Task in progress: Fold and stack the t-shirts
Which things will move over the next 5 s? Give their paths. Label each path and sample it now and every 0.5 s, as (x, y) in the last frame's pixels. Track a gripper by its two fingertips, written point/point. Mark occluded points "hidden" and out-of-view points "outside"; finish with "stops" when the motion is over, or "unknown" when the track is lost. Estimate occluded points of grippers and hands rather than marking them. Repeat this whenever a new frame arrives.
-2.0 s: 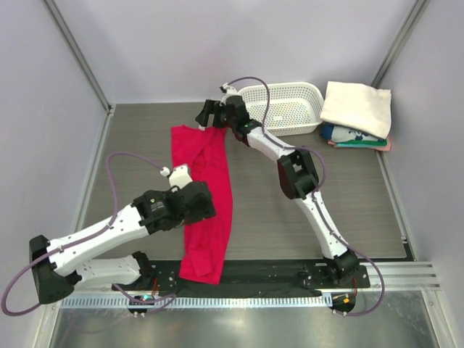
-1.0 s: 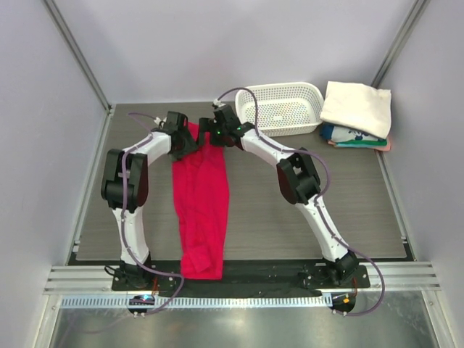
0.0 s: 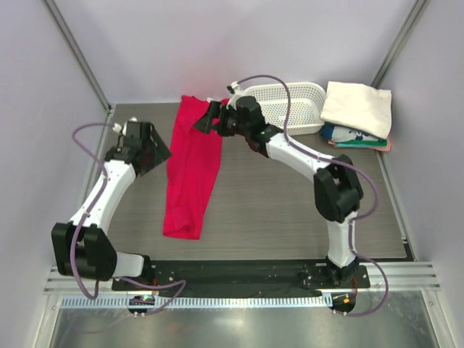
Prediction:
red t-shirt: (194, 165) (194, 165) (196, 165) (206, 161) (215, 168) (217, 173) stops
robot's left gripper: (152, 167)/(168, 156) (158, 214)/(170, 204) (162, 225)/(172, 216) (182, 225)/(182, 225) (189, 222)/(200, 217) (225, 224)/(234, 222) (221, 235)/(230, 234) (223, 233)/(232, 231) (223, 236)/(233, 233) (227, 236)/(230, 235) (217, 227)/(217, 227)
robot's right gripper: (194, 127)/(212, 128) (200, 213)/(216, 211) (194, 223)/(201, 222) (232, 211)/(233, 211) (251, 223)/(251, 223) (248, 229)/(248, 229) stops

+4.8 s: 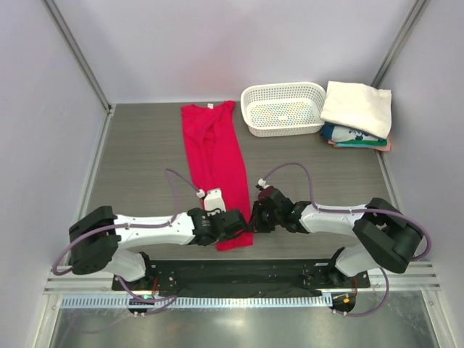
red t-shirt: (217, 173) (215, 179) (215, 179) (216, 179) (216, 179) (217, 180) (217, 180) (220, 183) (221, 180) (220, 171) (218, 163)
robot's left gripper: (227, 232)/(227, 232) (185, 232)/(185, 232) (186, 228)/(186, 228) (214, 237)/(215, 237) (201, 246)/(225, 250) (189, 256)/(208, 251) (200, 254)/(212, 249) (208, 250)/(208, 250) (222, 245)/(222, 245) (193, 194)/(193, 194) (189, 167)/(189, 167)
robot's right gripper: (247, 230)/(247, 230) (247, 230)/(247, 230) (245, 230)/(245, 230) (247, 232)/(247, 232) (249, 233)/(249, 233) (246, 239)/(256, 240) (245, 245)/(249, 246) (254, 247)/(254, 247) (262, 244)/(263, 244) (253, 182)/(254, 182) (243, 156)/(243, 156)

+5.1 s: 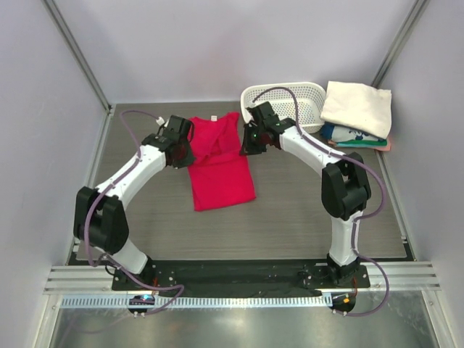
red t-shirt: (218, 162) (218, 162) (218, 162) (218, 162) (218, 162) (221, 168) (225, 180) (229, 191) (228, 190) (227, 187) (228, 185)
robot's left gripper: (189, 163)/(190, 163) (187, 158)/(195, 155) (180, 165)/(192, 160) (189, 208)/(200, 203) (196, 207)/(204, 202) (204, 209)/(204, 209) (202, 222)/(202, 222) (200, 194)/(200, 194) (194, 170)/(194, 170) (196, 165)/(196, 165) (185, 148)/(200, 141)
robot's right gripper: (242, 154)/(243, 154) (234, 151)/(244, 152) (246, 153)/(261, 156) (250, 198)/(263, 199) (251, 197)/(256, 197) (256, 203)/(256, 203) (272, 215)/(272, 215) (271, 190)/(272, 190) (265, 167)/(265, 167) (259, 162)/(260, 162) (260, 150)/(276, 153)

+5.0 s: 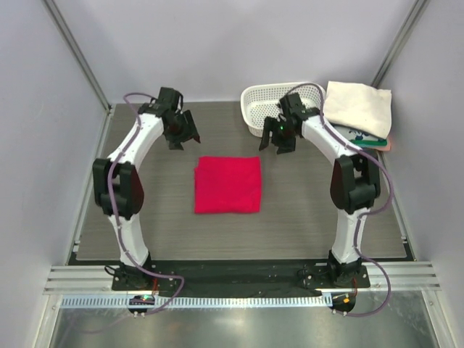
red t-shirt: (228, 185) (228, 185) (228, 185) (228, 185) (226, 185) (224, 185) (222, 187) (218, 189) (213, 193) (224, 190) (252, 173)
robot's left gripper: (185, 148)/(200, 141) (180, 202)/(189, 196) (190, 209)/(197, 204) (197, 210)/(202, 206) (199, 206)/(199, 206) (187, 201)/(193, 198) (169, 196)/(184, 189) (154, 197)/(174, 191) (167, 196)/(185, 189) (153, 191)/(174, 186) (156, 193)/(176, 188)
robot's right gripper: (260, 150)/(276, 153) (260, 202)/(271, 203) (254, 207)/(262, 207) (256, 211)/(262, 212) (259, 210)/(259, 210) (258, 205)/(266, 206) (251, 180)/(270, 183) (236, 166)/(250, 171) (229, 179)/(233, 181) (229, 186)/(230, 186) (265, 160)/(266, 160)

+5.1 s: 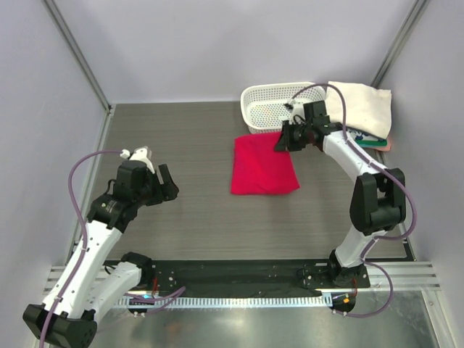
red t-shirt: (263, 165) (297, 136) (331, 95) (337, 96) (346, 100) (351, 98) (354, 98) (355, 99) (357, 99) stops
robot's left gripper: (157, 193)/(177, 188) (160, 194)/(180, 190) (163, 194)/(182, 190) stops
robot's right gripper: (277, 149)/(278, 148) (307, 118)/(308, 117) (341, 76)/(343, 76) (352, 77)/(354, 77) (366, 82)/(368, 82) (374, 82)/(376, 81) (377, 82)/(379, 81) (389, 84)/(411, 81) (377, 60)/(399, 65) (339, 109)/(358, 111) (350, 94)/(373, 98)

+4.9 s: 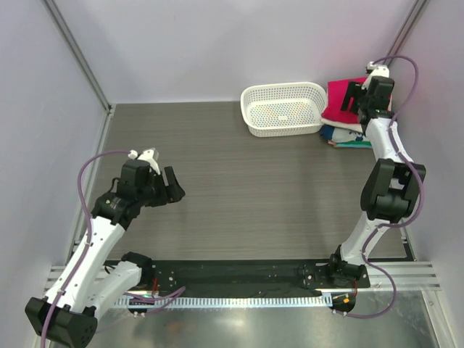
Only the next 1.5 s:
robot's left gripper: (165, 195)/(184, 192) (164, 195)/(183, 191) (156, 191)/(176, 187) (136, 190)/(159, 184)
robot's right gripper: (347, 102)/(368, 105) (351, 95)/(374, 104) (337, 139)/(354, 152) (314, 161)/(327, 175)

